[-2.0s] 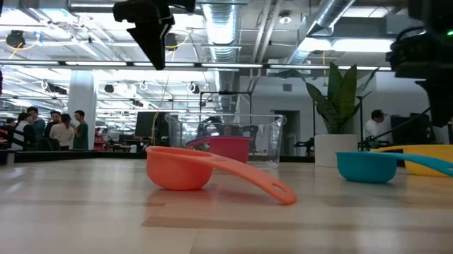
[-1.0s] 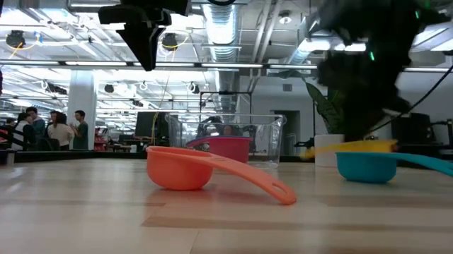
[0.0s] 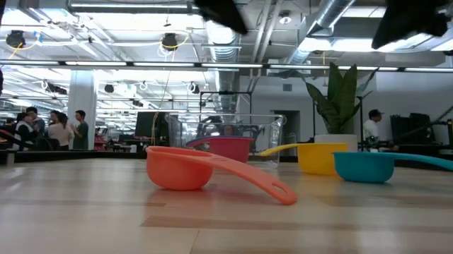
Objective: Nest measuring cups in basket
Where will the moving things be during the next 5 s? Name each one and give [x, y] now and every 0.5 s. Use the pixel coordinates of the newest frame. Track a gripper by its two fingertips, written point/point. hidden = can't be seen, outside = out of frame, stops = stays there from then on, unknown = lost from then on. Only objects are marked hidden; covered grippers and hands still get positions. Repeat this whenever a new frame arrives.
teal measuring cup: [377, 166] [377, 166] [377, 166] [377, 166] [377, 166] [402, 155] [419, 166] [416, 167] stops
yellow measuring cup: [315, 157] [315, 157] [315, 157] [315, 157] [315, 157] [315, 157] [315, 157] [315, 157] [314, 157] [307, 155] [288, 123]
robot's left gripper: [249, 35]/[250, 34] [316, 40]/[320, 39] [333, 54]/[340, 49] [326, 100]/[340, 98] [326, 134]/[335, 138] [320, 143]/[325, 152] [322, 144]/[327, 151] [328, 145]/[334, 151] [329, 149]/[335, 154] [319, 161]/[324, 168] [319, 143]/[319, 143]
robot's right gripper: [372, 48]/[372, 48] [381, 3]/[381, 5] outside outside stops

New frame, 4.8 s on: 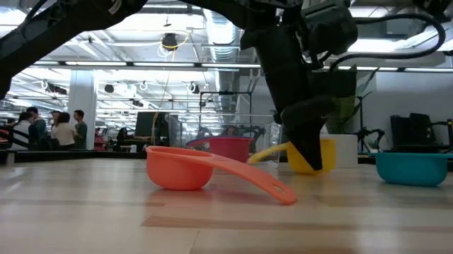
yellow measuring cup: [304, 155] [263, 75] [231, 65] [214, 103] [226, 111] [225, 124] [225, 139] [224, 143] stops
robot's left gripper: [319, 167]/[320, 168] [274, 78]/[274, 78] [228, 74]/[228, 74] [212, 112]/[212, 112] [220, 119]/[220, 119] [219, 133]/[219, 133] [219, 135]/[215, 135] [214, 110]/[209, 110] [219, 55]/[219, 51] [132, 27]/[129, 22] [91, 36]/[88, 32]
robot's right gripper: outside outside outside outside outside/[388, 1] outside/[388, 1] outside/[388, 1] outside/[388, 1] outside/[392, 2] [383, 8]/[383, 10] [406, 96]/[406, 96]

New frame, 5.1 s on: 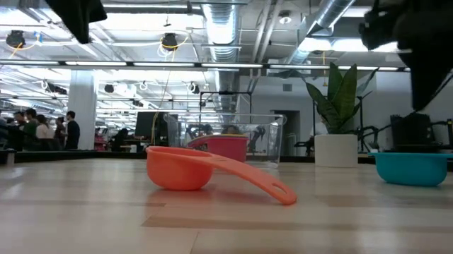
orange measuring cup: [207, 170] [207, 170] [205, 170] [205, 170] [205, 170] [205, 170] [205, 170] [161, 181] stops
teal measuring cup: [414, 169] [385, 171] [307, 173] [265, 172] [267, 171] [269, 170] [269, 170] [255, 168] stops
green measuring cup: hidden hidden hidden hidden hidden hidden [418, 160] [311, 162] stops
robot's left gripper: [86, 43]/[82, 39] [81, 43]/[76, 39] [87, 43]/[82, 40] [89, 43]/[84, 41] [94, 43]/[89, 41] [98, 44]/[94, 42] [104, 44]/[99, 43] [92, 36]/[86, 32] [186, 5]/outside [326, 46]/[334, 39] [383, 137]/[396, 137]
robot's right gripper: [418, 107]/[418, 107] outside [370, 113]/[370, 113] outside outside outside outside [430, 150]/[431, 150] [378, 77]/[378, 77] [371, 36]/[371, 36] [383, 15]/[384, 16]

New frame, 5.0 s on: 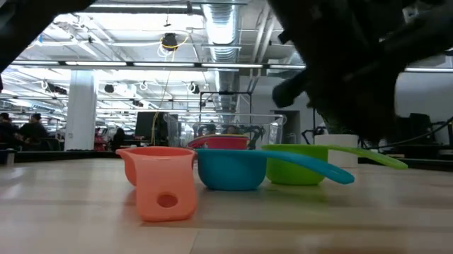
orange measuring cup: [161, 181] [157, 179] [155, 180] [150, 179] [150, 179] [138, 174] [125, 170] [120, 168] stops
teal measuring cup: [255, 168] [242, 169] [195, 166] [190, 166] [190, 166] [184, 166] [177, 165] stops
green measuring cup: [311, 162] [231, 161] stops
robot's left gripper: [383, 137]/[396, 137] [316, 162]/[327, 164] [164, 153]/[161, 160] [231, 85]/[234, 82] [226, 171]/[227, 171] [68, 160]/[68, 160] outside [100, 5]/[100, 5] outside outside [197, 40]/[197, 40]
robot's right gripper: [383, 15]/[384, 16] outside outside outside outside outside outside outside outside/[372, 2] [349, 16]/[349, 16] [339, 44]/[340, 44]

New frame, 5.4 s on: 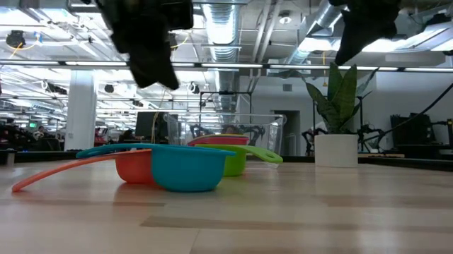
orange measuring cup: [120, 168] [120, 168] [114, 166] [88, 159] [91, 158] stops
teal measuring cup: [175, 165] [175, 165] [169, 165] [146, 167] stops
robot's left gripper: [177, 86]/[177, 86] [151, 123]/[151, 123] [126, 162]/[126, 162] [91, 159]/[91, 159] [128, 109]/[128, 109] [234, 57]/[235, 55] [270, 107]/[272, 105] [193, 131]/[197, 131] [191, 132]/[203, 131] [195, 133]/[208, 131] [194, 151]/[207, 149]
robot's right gripper: [338, 63]/[338, 63] [334, 69]/[335, 69] [336, 69]/[336, 69] [334, 68]/[335, 69] [335, 67]/[336, 67] [349, 72]/[350, 72] [354, 72]/[355, 72] stops

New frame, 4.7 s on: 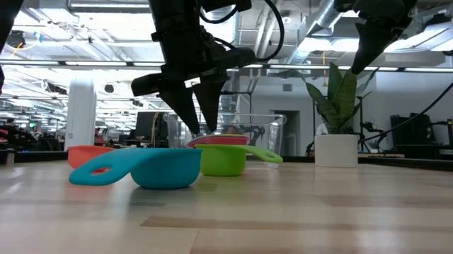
teal measuring cup: [144, 168] [144, 168] [127, 167] [104, 167] stops
yellow measuring cup: [223, 145] [223, 145] [223, 145] [223, 145] [223, 145] [223, 145] [223, 145] [222, 145] [219, 145] [216, 145] [214, 145]
green measuring cup: [231, 159] [224, 158] [227, 113] [231, 56] [211, 77] [220, 104] [221, 117] [220, 126] [218, 128] [214, 128] [212, 128]
pink measuring cup: [224, 150] [224, 150] [224, 150] [224, 150] [224, 150] [224, 150] [224, 150] [223, 150] [220, 150] [216, 150] [214, 150]
robot's left gripper: [199, 133]/[212, 131] [190, 159]/[204, 157] [204, 171]/[205, 171] [238, 49]/[238, 49] [223, 81]/[223, 81] [239, 112]/[239, 112] [239, 123]/[238, 124] [239, 129]/[237, 130] [237, 129]/[235, 129] [230, 130]/[228, 130] [231, 128]/[228, 128]

